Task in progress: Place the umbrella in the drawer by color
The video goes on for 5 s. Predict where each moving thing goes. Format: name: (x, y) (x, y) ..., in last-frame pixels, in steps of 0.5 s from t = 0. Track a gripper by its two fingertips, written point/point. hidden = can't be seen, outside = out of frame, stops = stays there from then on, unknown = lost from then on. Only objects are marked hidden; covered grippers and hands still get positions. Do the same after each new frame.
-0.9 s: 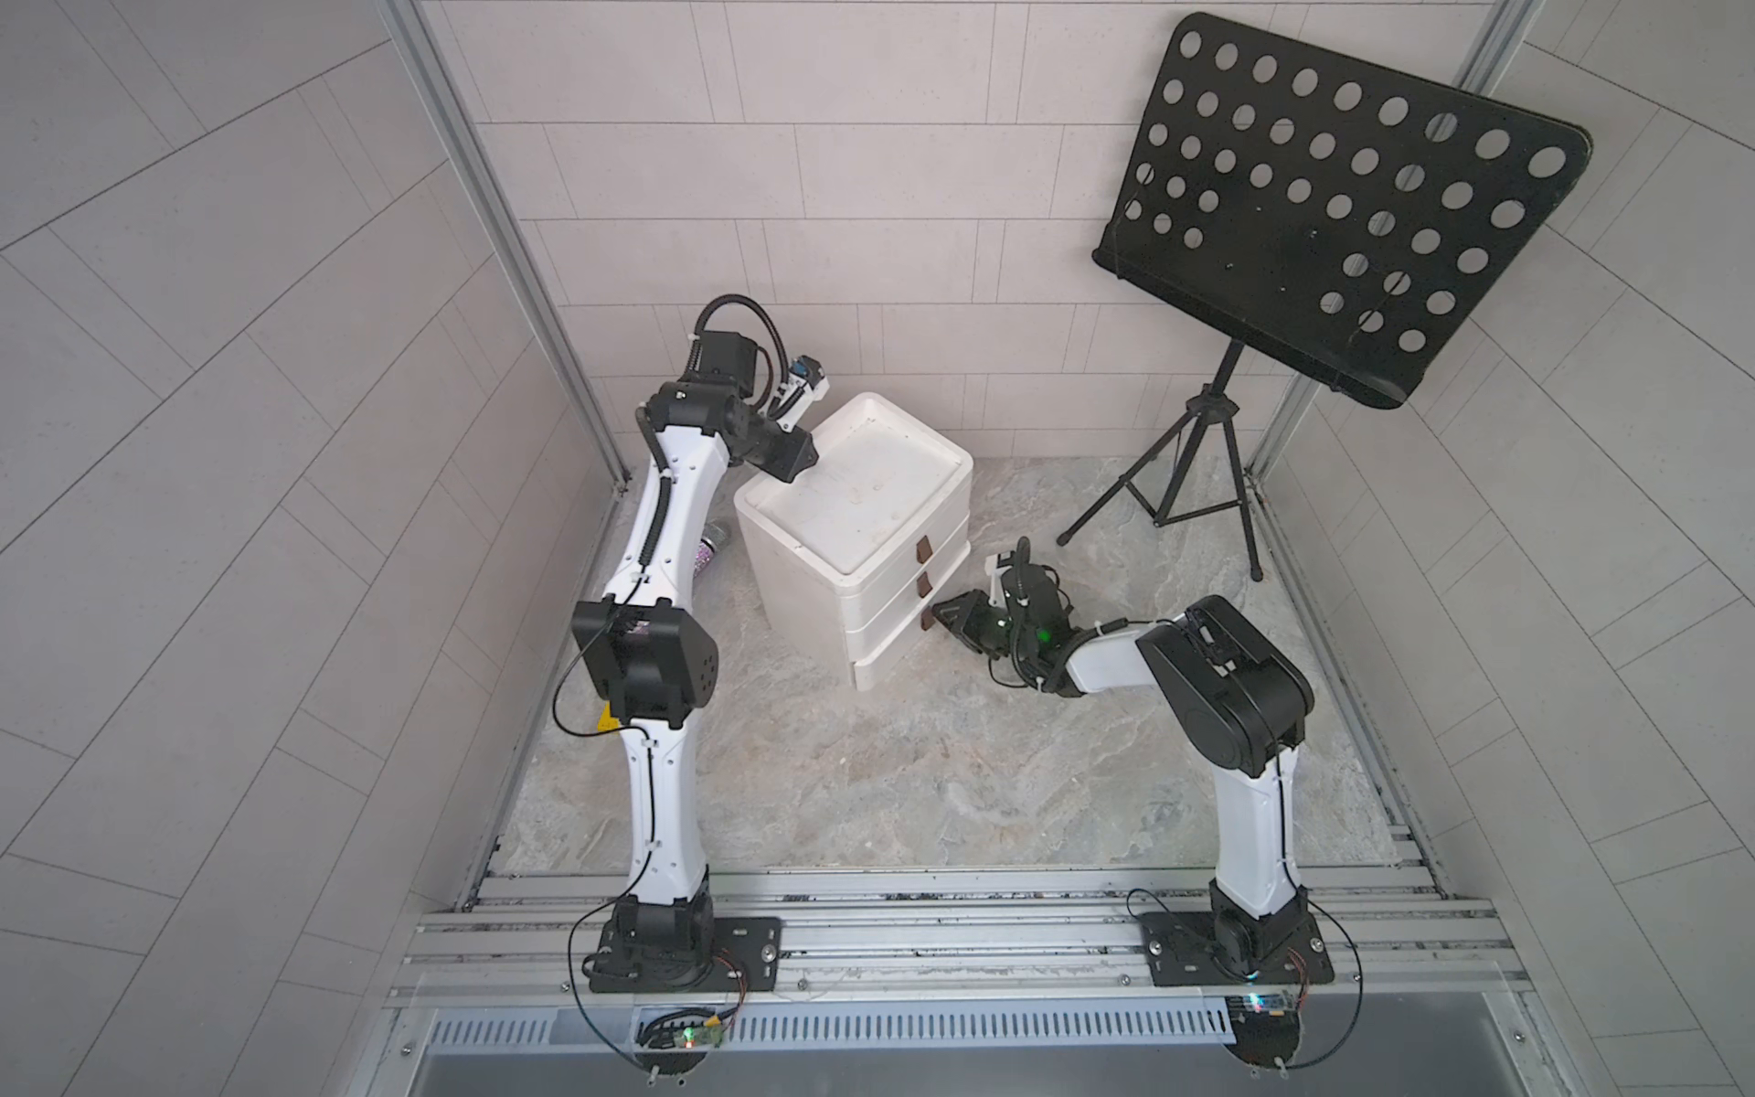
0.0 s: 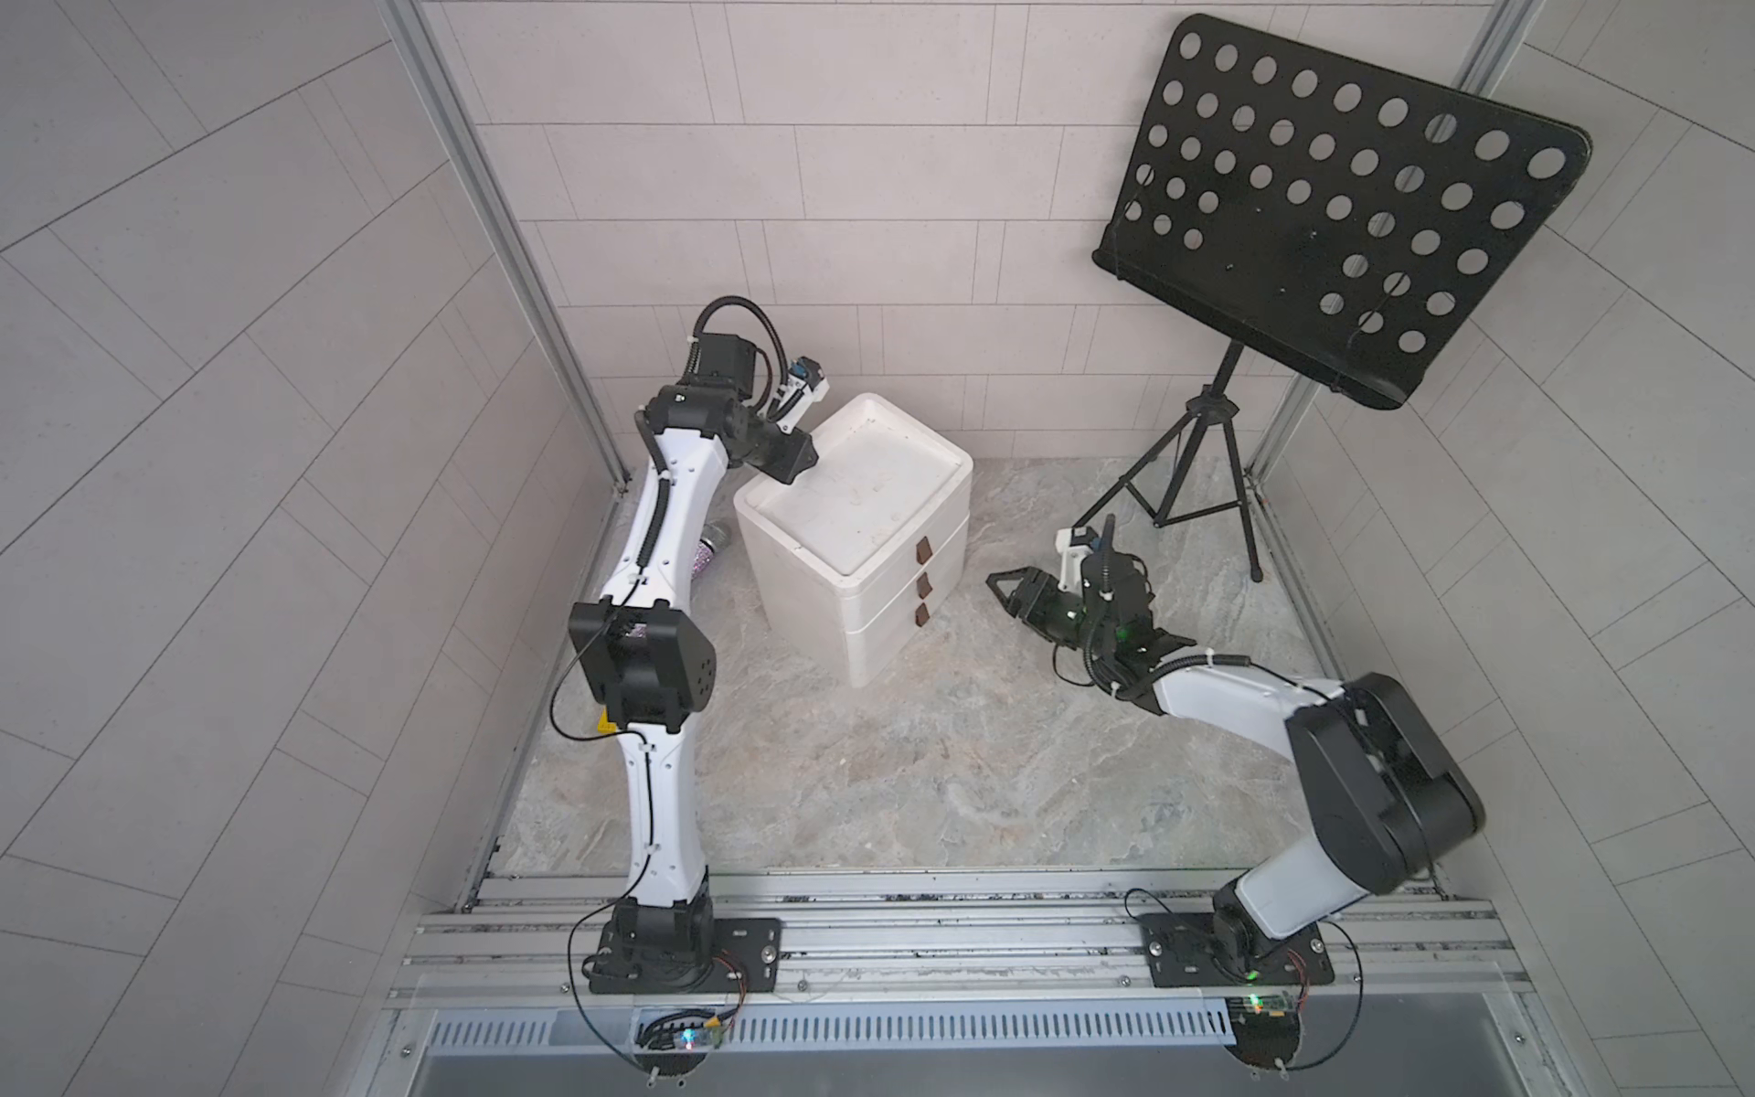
white plastic drawer cabinet: (856, 535) (872, 546) (951, 598) (959, 604) (964, 610) (955, 615) (946, 620) (932, 617) (924, 595) (931, 576) (937, 559)
white drawer with brown handle: (869, 587) (883, 598) (954, 658) (960, 666) (964, 673) (955, 678) (946, 683) (935, 680) (924, 656) (928, 634) (935, 617)
left gripper: (812, 461)/(795, 480) (831, 469)/(812, 488) (921, 510)/(894, 526) (885, 513)/(865, 539) (857, 521)/(845, 554) (865, 548)/(860, 580) (872, 576)/(875, 606) (867, 570)/(867, 601) (867, 535)/(867, 562) (876, 510)/(876, 537) (876, 488)/(879, 516)
right gripper: (990, 590)/(993, 573) (1056, 543)/(1053, 518) (1048, 518)/(1031, 494) (1054, 534)/(1037, 509) (1056, 550)/(1040, 526) (1044, 573)/(1027, 548) (1031, 595)/(1015, 570) (1020, 598)/(1006, 573) (1009, 579)/(998, 554) (1013, 551)/(1003, 527) (1026, 537)/(1018, 512)

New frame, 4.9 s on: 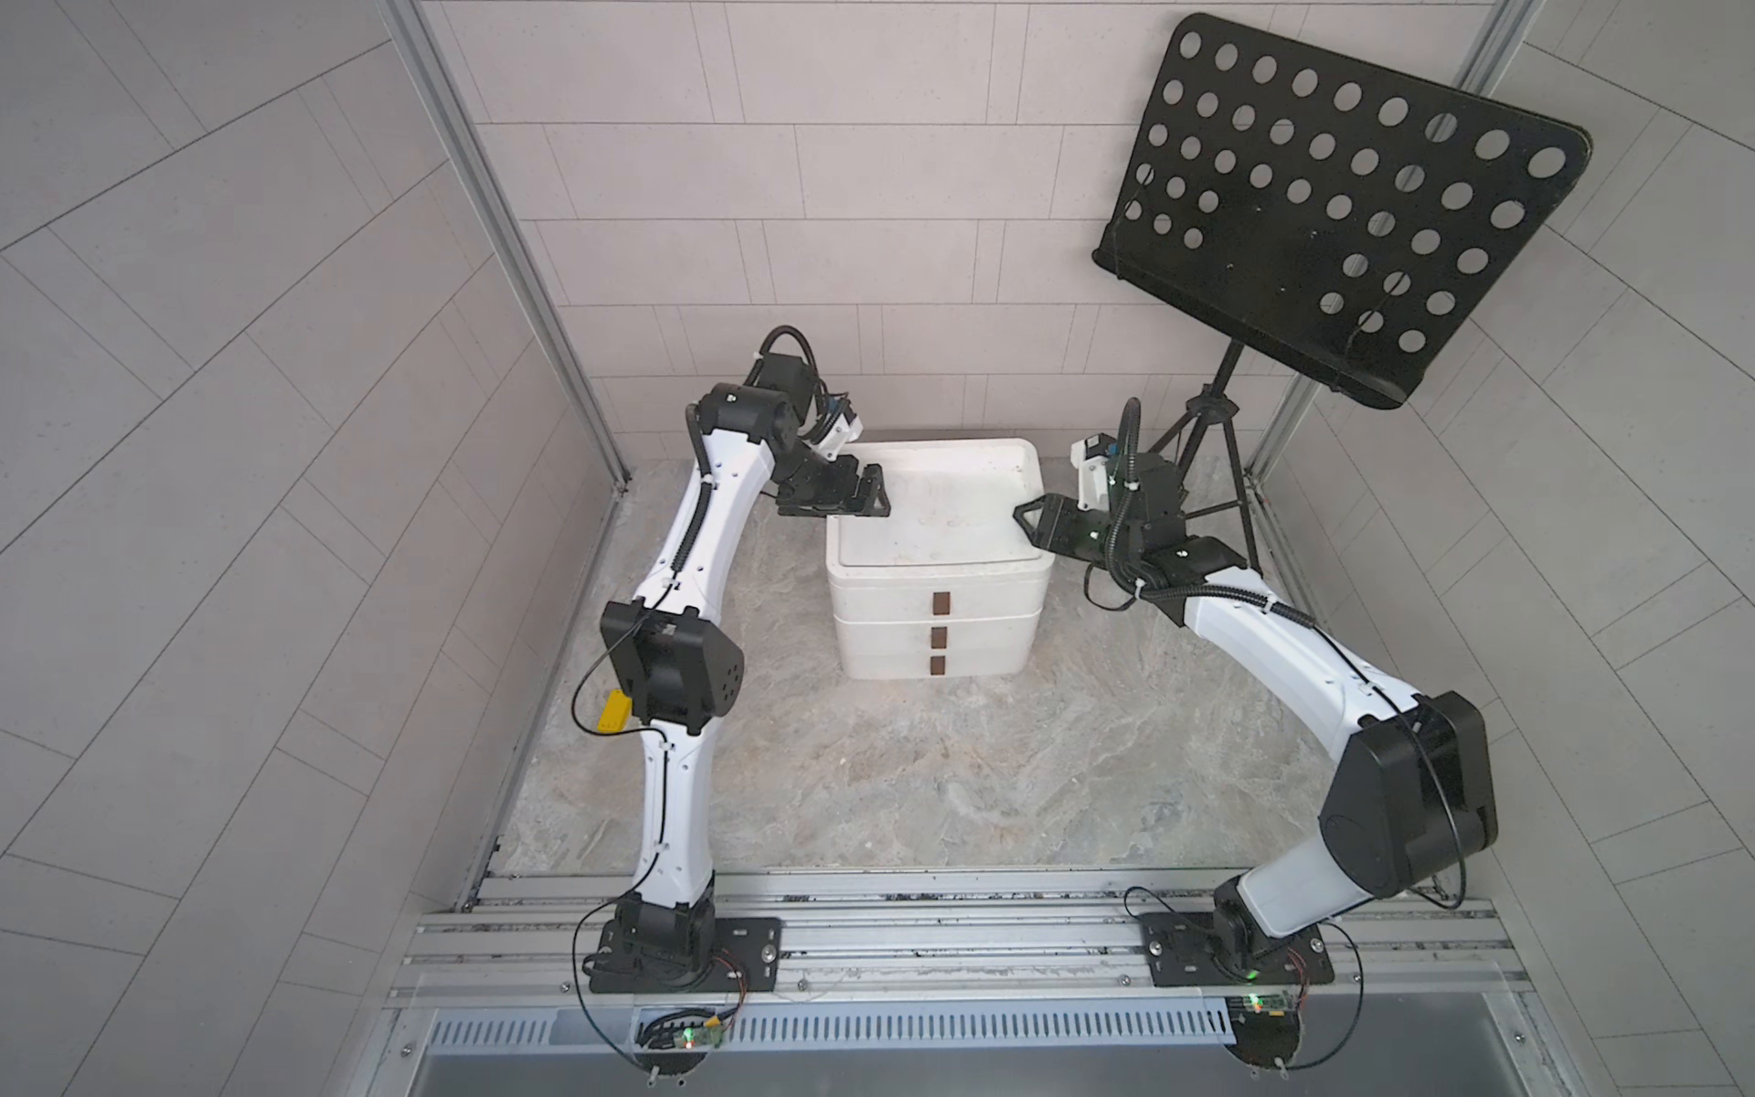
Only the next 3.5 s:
left gripper: (886, 488)/(888, 516) (816, 487)/(820, 518) (745, 486)/(752, 520) (698, 506)/(707, 542) (715, 582)/(727, 619) (729, 623)/(741, 662) (741, 624)/(749, 664) (751, 625)/(757, 666)
right gripper: (1023, 535)/(1015, 510) (1046, 555)/(1040, 523) (1069, 575)/(1065, 536) (1097, 605)/(1098, 561) (1140, 663)/(1153, 617) (1157, 686)/(1174, 640) (1146, 669)/(1158, 625) (1135, 653)/(1144, 612)

